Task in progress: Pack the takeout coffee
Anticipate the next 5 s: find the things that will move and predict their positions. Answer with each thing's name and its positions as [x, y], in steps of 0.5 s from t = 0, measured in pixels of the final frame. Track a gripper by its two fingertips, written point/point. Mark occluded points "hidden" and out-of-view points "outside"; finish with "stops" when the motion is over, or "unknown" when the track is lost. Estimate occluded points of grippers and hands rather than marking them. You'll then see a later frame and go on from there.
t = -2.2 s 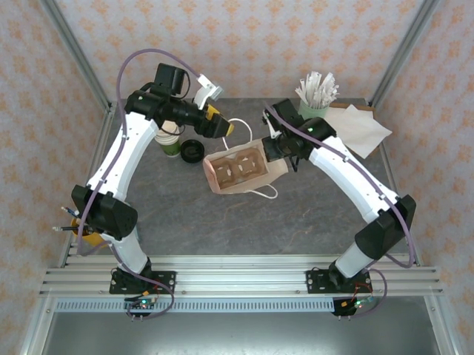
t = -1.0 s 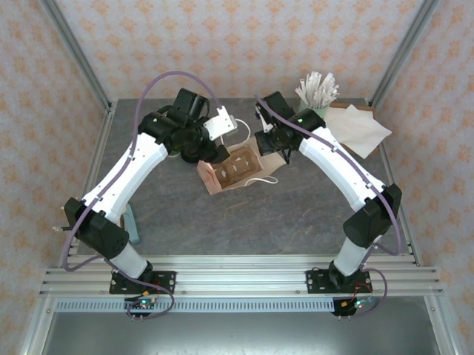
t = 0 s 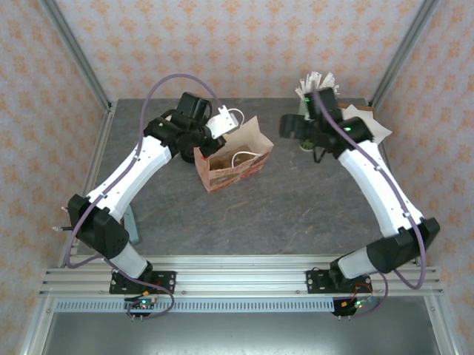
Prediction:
green coffee cup with black lid: [310, 138] [310, 138] [310, 138] [310, 138] [310, 140] [303, 168] [300, 183] [299, 189] stops
robot's right gripper: [286, 126]/[316, 129] [298, 137]/[324, 143] [301, 129]/[326, 133] [301, 131]/[325, 135] [303, 132]/[324, 136] [294, 162]/[318, 165] [288, 182]/[314, 185] [287, 180]/[314, 186] [290, 182]/[317, 189] [288, 179]/[315, 185] [288, 180]/[315, 184]

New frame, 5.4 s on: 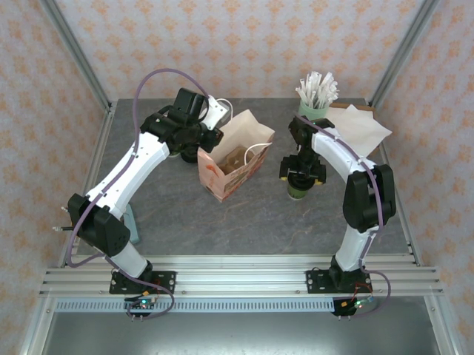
printed paper bag with white handles: [235, 154] [235, 154] [235, 154] [235, 155] [238, 160] [241, 162] [244, 163] [245, 162] [248, 151] [249, 149] [253, 159]
brown cardboard cup carrier: [237, 166] [237, 166] [237, 166] [237, 167] [239, 172] [242, 172] [245, 173] [247, 171] [248, 161] [250, 159] [256, 171]
green coffee cup with black lid: [299, 186] [299, 186] [299, 186] [301, 179] [309, 149] [295, 127] [274, 128] [256, 142] [257, 158] [256, 158] [256, 163]
robot's left gripper: [219, 136]/[220, 136] [219, 136]/[220, 136] [219, 136]/[220, 136] [219, 136]/[220, 136] [223, 139]/[223, 140] [229, 142]/[229, 142] [232, 143]/[232, 143] [235, 140]/[235, 140] [235, 131]/[236, 131] [236, 127]/[237, 128] [238, 138]/[239, 139]
robot's right gripper: [287, 179]/[314, 183] [287, 178]/[314, 182] [288, 180]/[315, 184] [291, 180]/[314, 183] [300, 148]/[324, 153] [294, 112]/[319, 120] [267, 127]/[292, 133] [248, 136]/[273, 140] [249, 156]/[273, 154] [248, 158]/[271, 155] [256, 180]/[278, 177]

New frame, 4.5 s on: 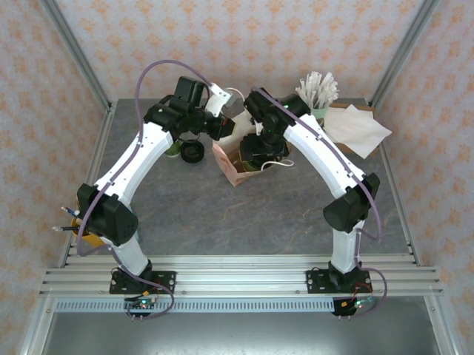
printed paper bag with white handles: [249, 148] [253, 158] [251, 162] [246, 157] [246, 158] [246, 156] [248, 158] [250, 159] [249, 165] stops
brown cardboard cup carrier: [249, 158] [256, 171] [252, 174] [250, 169] [249, 170] [247, 167] [249, 169] stops
robot's left gripper: [235, 127]/[235, 127] [238, 136]/[238, 136] [234, 135]/[234, 136] [233, 142]/[233, 143] [232, 142]/[232, 142] [219, 139]/[228, 145] [224, 146]/[224, 147] [233, 155]/[233, 156] [227, 145]/[237, 157] [236, 137]/[238, 138] [238, 137]/[238, 137]
robot's right gripper: [249, 159]/[271, 156] [256, 178]/[278, 175] [245, 171]/[267, 169] [248, 160]/[270, 159] [246, 164]/[268, 162] [242, 162]/[264, 160] [245, 158]/[267, 156] [252, 151]/[274, 151] [257, 172]/[278, 169] stops

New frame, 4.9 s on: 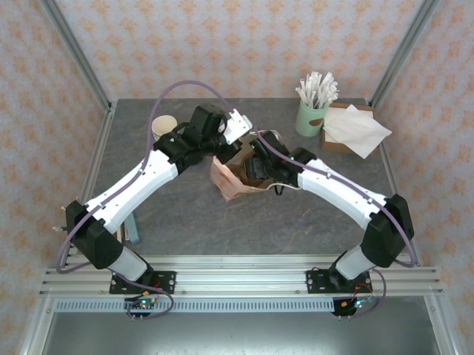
brown cardboard cup carrier: [248, 172] [248, 168] [250, 167] [254, 169] [255, 171] [254, 177] [254, 181] [255, 179] [256, 179] [258, 180] [258, 174]
robot's left gripper: [239, 139]/[239, 140] [241, 140]/[241, 141] [238, 138]/[238, 138] [239, 134]/[239, 134] [242, 139]/[242, 139] [240, 140]/[240, 140] [232, 129]/[238, 134] [223, 126]/[237, 133] [230, 130]/[244, 138] [233, 139]/[246, 147] [241, 134]/[241, 135]
robot's right gripper: [253, 167]/[275, 164] [255, 166]/[276, 164] [252, 168]/[274, 165] [256, 155]/[278, 156] [256, 150]/[278, 150] [259, 154]/[282, 152] [255, 159]/[278, 156] [255, 156]/[277, 155] [257, 155]/[279, 154] [258, 156]/[280, 156] [257, 148]/[280, 150]

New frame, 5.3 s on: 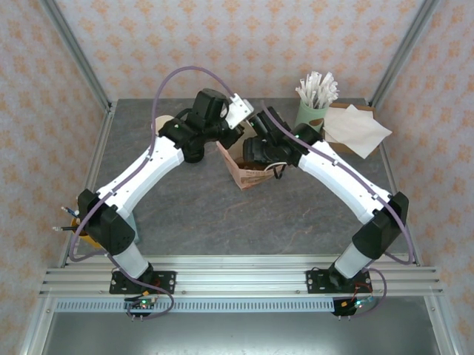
printed paper bag with white handles: [252, 154] [250, 149] [252, 151] [250, 144] [252, 154] [254, 158] [256, 157] [253, 155] [247, 147] [249, 138] [254, 136]
brown cardboard cup carrier: [256, 164] [255, 160] hidden [249, 155] [249, 158] [249, 160] [250, 160] [248, 156] [246, 149] [249, 143] [254, 143]
robot's left gripper: [240, 124]/[240, 125] [238, 123]/[239, 124] [231, 122]/[231, 123] [230, 112]/[230, 113] [234, 116]/[234, 116] [233, 128]/[234, 129] [237, 132]/[237, 132] [234, 131]/[234, 131] [230, 126]/[231, 127] [235, 122]/[236, 122] [238, 117]/[238, 117]
robot's right gripper: [251, 152]/[273, 152] [247, 142]/[270, 140] [247, 145]/[269, 142] [246, 154]/[267, 151] [246, 174]/[267, 169] [253, 170]/[274, 170] [258, 157]/[278, 159] [246, 152]/[266, 154] [237, 144]/[257, 145] [235, 147]/[255, 147] [237, 143]/[257, 141]

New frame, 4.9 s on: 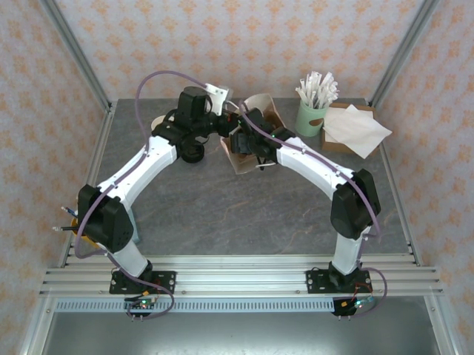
printed paper bag with white handles: [253, 135] [256, 139] [252, 143] [249, 146] [247, 145] [245, 145] [244, 144] [243, 145] [243, 146] [242, 144] [240, 140]
robot's left gripper: [239, 117]/[239, 117] [240, 120]/[240, 120] [242, 128]/[242, 128] [234, 123]/[234, 123] [234, 121]/[235, 121] [229, 119]/[229, 119] [227, 120]/[228, 120] [225, 120]/[226, 120] [222, 120]/[223, 120] [223, 120]/[223, 120] [223, 115]/[223, 115]
robot's right gripper: [237, 143]/[257, 141] [241, 157]/[261, 154] [244, 170]/[263, 166] [237, 171]/[256, 167] [237, 175]/[256, 171] [235, 174]/[254, 170] [232, 175]/[251, 172] [229, 173]/[248, 170] [229, 166]/[249, 165] [227, 164]/[252, 165] [226, 156]/[251, 158]

